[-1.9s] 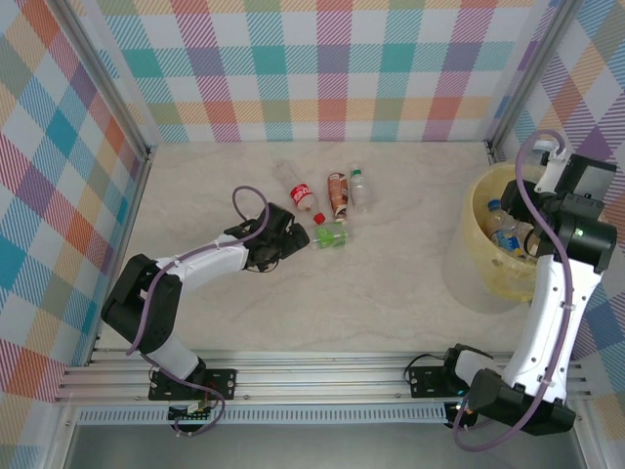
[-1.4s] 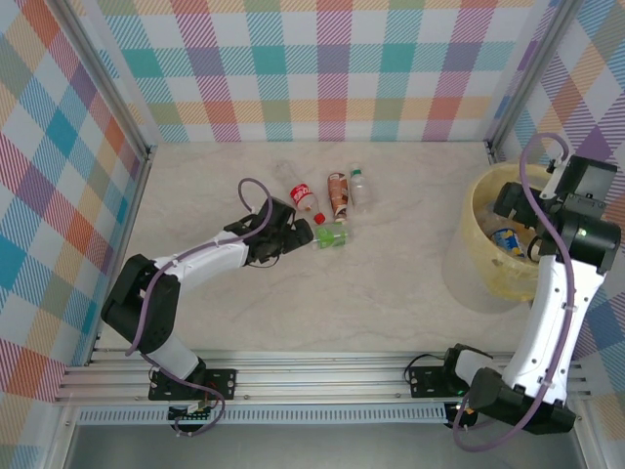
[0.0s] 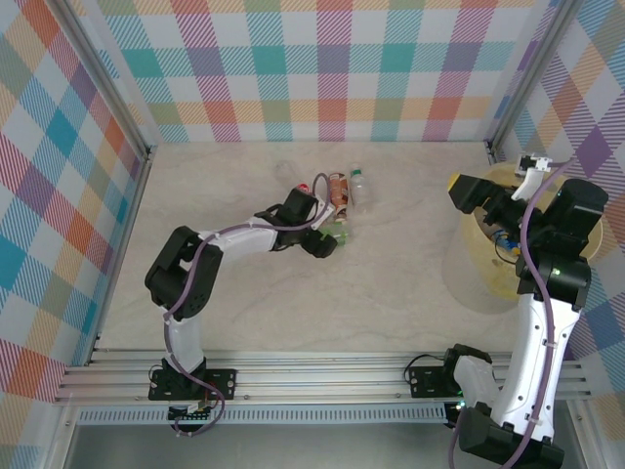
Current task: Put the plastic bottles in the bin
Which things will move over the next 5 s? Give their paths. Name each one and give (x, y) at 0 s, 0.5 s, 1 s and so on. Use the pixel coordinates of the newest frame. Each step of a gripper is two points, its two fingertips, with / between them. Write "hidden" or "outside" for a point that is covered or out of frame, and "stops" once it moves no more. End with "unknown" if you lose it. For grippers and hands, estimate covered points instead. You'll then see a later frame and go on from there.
bottle with lime-green label: (329, 235) (331, 232) (332, 228) (326, 201) (328, 187) (340, 179) (357, 182) (374, 185) (421, 198) (469, 210) (506, 221)
robot's left gripper: (312, 221)/(332, 240) (322, 229)/(334, 243) (319, 234)/(332, 244) (307, 204)/(320, 206) (325, 192)/(330, 191) (340, 188)/(343, 187) (342, 187)/(345, 186) (325, 191)/(342, 191) (305, 197)/(331, 193) stops
robot's right gripper: (455, 175)/(483, 179) (443, 177)/(470, 179) (399, 181)/(424, 179) (378, 176)/(401, 174) (356, 172)/(373, 173) (338, 163)/(349, 161) (344, 154)/(351, 153) (381, 158)/(396, 158) (450, 160)/(474, 161) (524, 170)/(551, 176) (503, 188)/(541, 196)

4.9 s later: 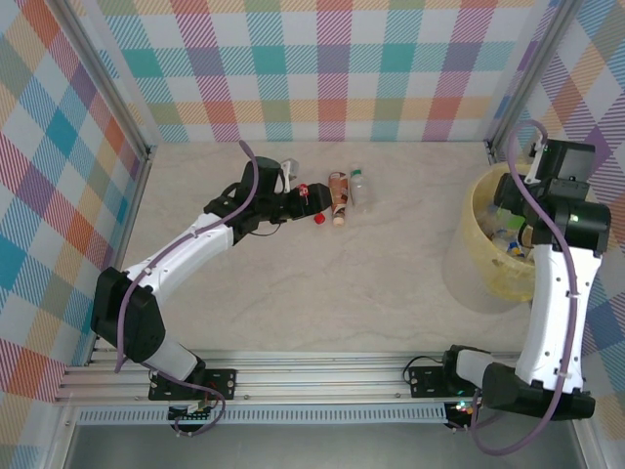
Coca-Cola bottle with red cap: (298, 191) (298, 191) (298, 191) (298, 191) (298, 191) (298, 191) (301, 188) (299, 193) (294, 213) (296, 223) (324, 214)
robot's left gripper: (304, 201)/(332, 196) (298, 205)/(327, 199) (292, 208)/(322, 199) (289, 209)/(319, 200) (288, 216)/(318, 205) (288, 209)/(317, 196) (292, 204)/(317, 194) (292, 205)/(310, 200) (286, 230)/(304, 228) (290, 235)/(308, 235) (321, 229)/(335, 232)
robot's right gripper: (515, 187)/(542, 193) (499, 188)/(546, 199) (481, 172)/(525, 185) (404, 168)/(434, 166) (361, 175)/(394, 174) (367, 178)/(401, 177) (368, 177)/(402, 177) (368, 184)/(402, 184) (366, 194)/(399, 195) (361, 189)/(390, 193) (351, 180)/(376, 190)

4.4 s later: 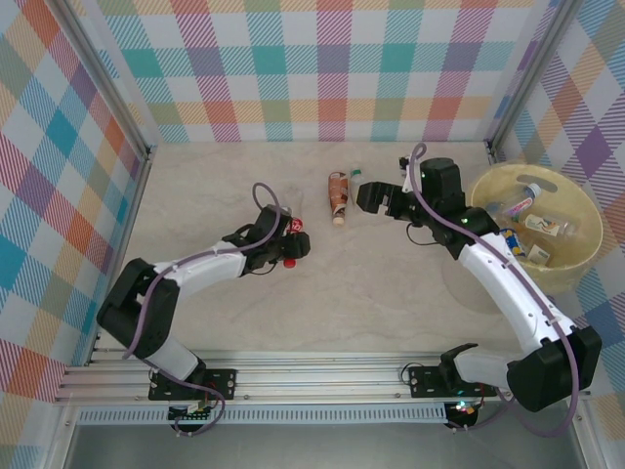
Coca-Cola bottle with red cap: (292, 225) (321, 215) (344, 211) (356, 212) (368, 211) (400, 208) (456, 187) (522, 178) (534, 207) (530, 223) (530, 222)
robot's left gripper: (287, 239)/(306, 239) (316, 230)/(331, 233) (339, 228)/(351, 234) (351, 228)/(361, 235) (347, 224)/(366, 236) (323, 204)/(351, 213) (307, 206)/(339, 209) stops
robot's right gripper: (362, 191)/(392, 195) (351, 181)/(376, 190) (345, 181)/(369, 196) (351, 174)/(366, 185) (363, 175)/(376, 182) (397, 167)/(416, 171) (459, 144)/(486, 147) (540, 114)/(575, 120) (551, 180)/(581, 186) (543, 189)/(591, 202) (527, 188)/(575, 202)

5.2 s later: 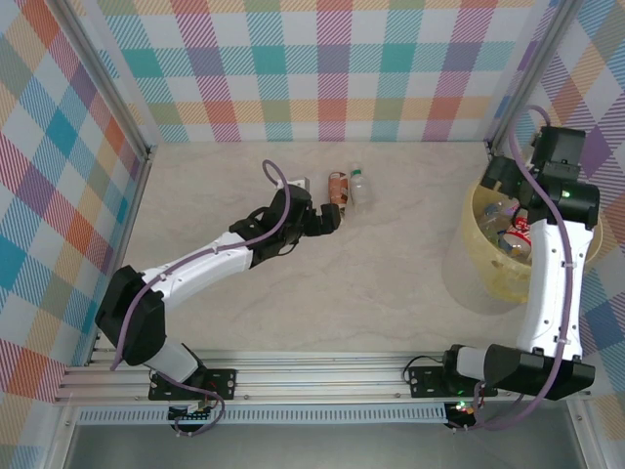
clear bottle with green neck band: (359, 190) (359, 190) (359, 190) (359, 190) (358, 189) (376, 159) (459, 141) hidden hidden (563, 240) (563, 240)
robot's left gripper: (300, 209)/(334, 208) (264, 220)/(299, 211) (253, 228)/(288, 216) (247, 232)/(282, 220) (246, 234)/(281, 221) (264, 234)/(298, 225) (295, 211)/(326, 204) (314, 203)/(345, 200) (322, 211)/(352, 210) (326, 211)/(345, 211) (327, 216)/(338, 217)
robot's right gripper: (500, 172)/(545, 187) (371, 162)/(408, 159) (354, 191)/(383, 190) (353, 186)/(378, 185) (356, 195)/(373, 194) (371, 169)/(389, 166) (429, 152)/(452, 151) (561, 206)/(589, 217) (552, 217)/(602, 239) (464, 170)/(496, 184) (412, 165)/(437, 177)

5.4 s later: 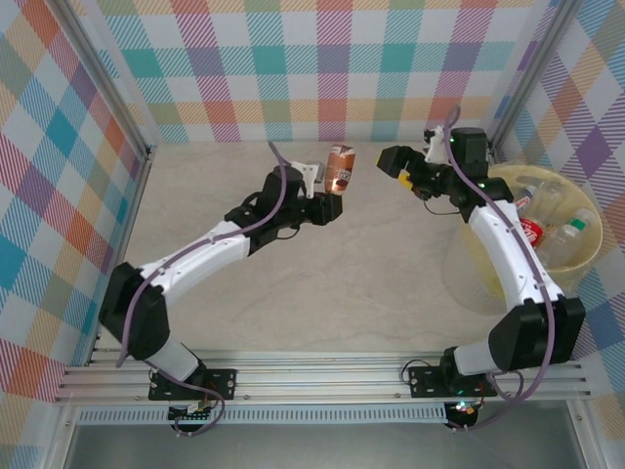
brown coffee bottle: (337, 176) (352, 177) (358, 180) (377, 182) (465, 182) (505, 190) (514, 198) (518, 202) (519, 204) (514, 205) (508, 207)
robot's left gripper: (333, 196)/(343, 198) (348, 198)/(355, 201) (356, 202)/(363, 205) (347, 197)/(368, 204) (295, 182)/(327, 183) (272, 187)/(307, 184) (254, 193)/(289, 185) (232, 203)/(266, 189) (230, 208)/(263, 194) (211, 212)/(245, 196) (148, 240)/(183, 219)
robot's right gripper: (378, 160)/(400, 175) (349, 146)/(362, 155) (347, 153)/(356, 159) (366, 150)/(379, 153) (484, 138)/(505, 145) (527, 151)/(547, 163) (522, 159)/(560, 184) (507, 141)/(548, 160) (497, 154)/(535, 171) (428, 129)/(468, 132) (360, 194)/(389, 185)

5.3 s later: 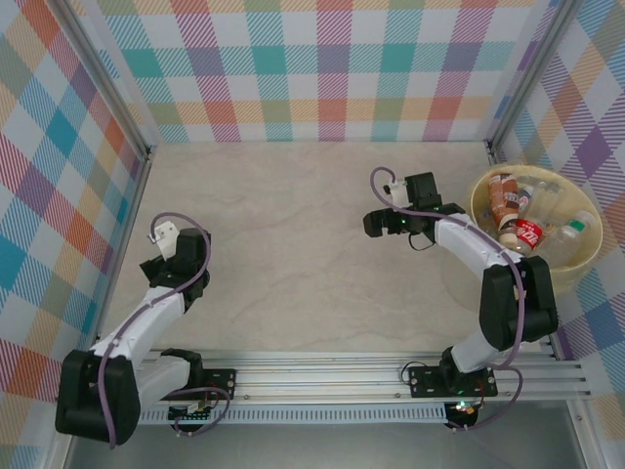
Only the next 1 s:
robot's left gripper: (148, 256)/(182, 238) (184, 236)/(219, 230) (191, 233)/(225, 229)
robot's right gripper: (372, 222)/(402, 214) (398, 230)/(428, 226) (403, 227)/(434, 223)

